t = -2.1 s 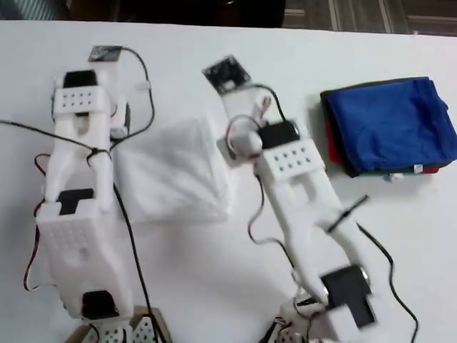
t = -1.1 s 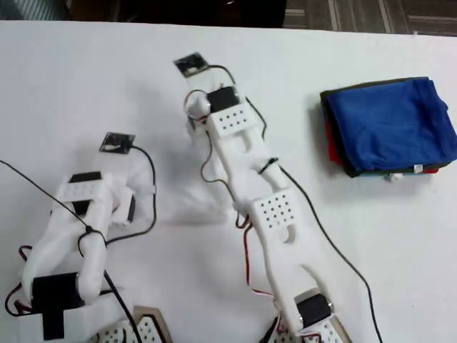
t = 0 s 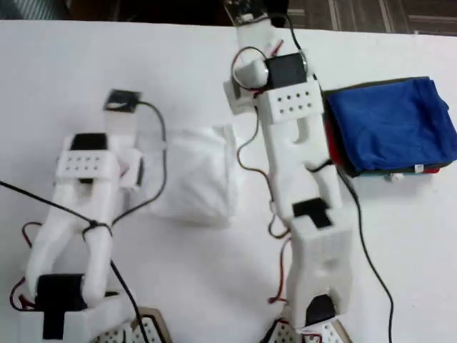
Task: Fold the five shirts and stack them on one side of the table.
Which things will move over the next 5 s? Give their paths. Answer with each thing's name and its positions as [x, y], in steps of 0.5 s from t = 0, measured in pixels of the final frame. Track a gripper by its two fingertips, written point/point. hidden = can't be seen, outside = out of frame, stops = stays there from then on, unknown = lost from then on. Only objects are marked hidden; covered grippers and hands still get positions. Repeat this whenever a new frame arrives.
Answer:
folded white shirt: [180, 177] [180, 177] [180, 177] [180, 177] [180, 177] [180, 177] [181, 177] [181, 177] [182, 177] [185, 174] [212, 157]
left gripper: [132, 187]/[126, 186] [140, 204]/[134, 202] [112, 196]/[107, 196] [92, 192]/[87, 192] [84, 192]/[78, 193] [76, 193]/[70, 193] stops
right gripper: [242, 116]/[248, 115] [249, 144]/[255, 143] [231, 154]/[239, 151] [220, 161]/[232, 157] [218, 165]/[238, 160] [216, 169]/[244, 162] [204, 169]/[237, 160] [194, 170]/[230, 159] [200, 179]/[230, 169] [205, 175]/[218, 171] [233, 158]/[240, 156]

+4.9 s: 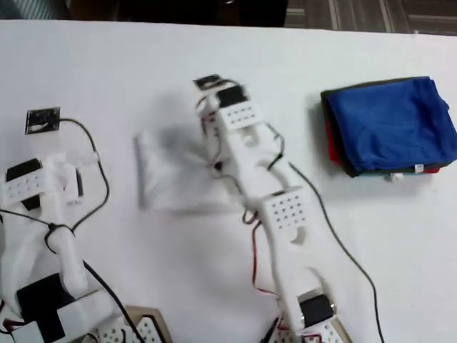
folded white shirt: [195, 168] [278, 111] [339, 97] [385, 111] [388, 117] [389, 119] [390, 122] stops
right gripper: [218, 168]/[224, 166] [296, 119]/[302, 119] [356, 105]/[362, 106] [405, 114]/[410, 116] [415, 120]/[421, 122] [413, 125]/[421, 126] [410, 129]/[422, 129] [419, 131]/[433, 131] [430, 131]/[446, 133] [439, 139]/[454, 140] outside

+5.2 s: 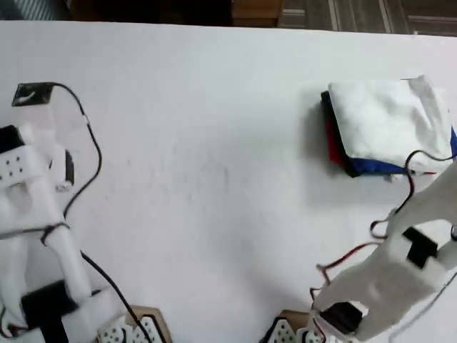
left gripper: [64, 183]/[59, 184] [100, 222]/[94, 220] [114, 242]/[108, 240] [121, 235]/[115, 235] [136, 240]/[131, 239] [141, 242]/[135, 242] stops
right gripper: outside [350, 169]/[356, 169] [306, 199]/[312, 197] [295, 213]/[302, 212] [282, 236]/[288, 235] [278, 242]/[283, 241] stops

